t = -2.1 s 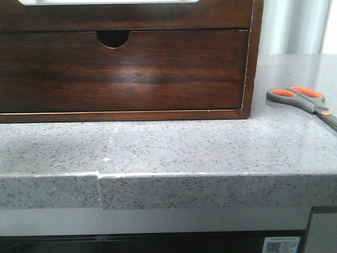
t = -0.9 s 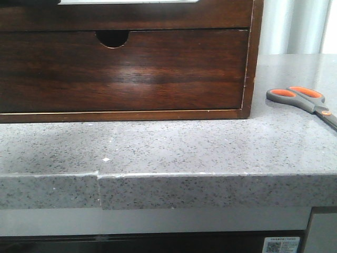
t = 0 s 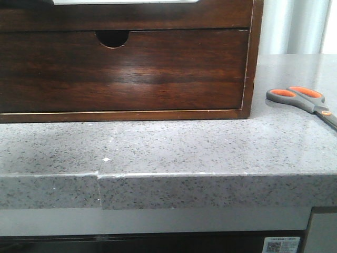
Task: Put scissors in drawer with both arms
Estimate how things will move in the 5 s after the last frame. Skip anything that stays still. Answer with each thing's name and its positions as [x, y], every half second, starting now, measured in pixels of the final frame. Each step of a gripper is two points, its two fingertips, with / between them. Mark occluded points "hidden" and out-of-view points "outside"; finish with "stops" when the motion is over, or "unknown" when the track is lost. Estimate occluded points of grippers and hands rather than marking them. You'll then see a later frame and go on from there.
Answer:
dark wooden drawer with white panel: [124, 14] [124, 14] [125, 13] [131, 14] [136, 14] [140, 14] [143, 17] [142, 21] stops
left gripper: [42, 6]/[52, 4] [39, 4]/[50, 2] [36, 1]/[42, 1] outside outside outside outside outside outside outside outside

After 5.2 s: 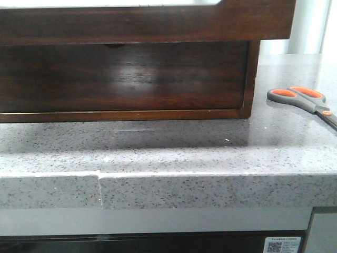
grey and orange scissors: [309, 103] [309, 103] [309, 103] [308, 103] [309, 88] [317, 26] hidden hidden hidden hidden hidden
right gripper: outside [306, 89]/[336, 85] [301, 114]/[336, 109] [303, 116]/[334, 112] [311, 100]/[330, 97] [318, 36]/[336, 34] outside outside outside outside outside

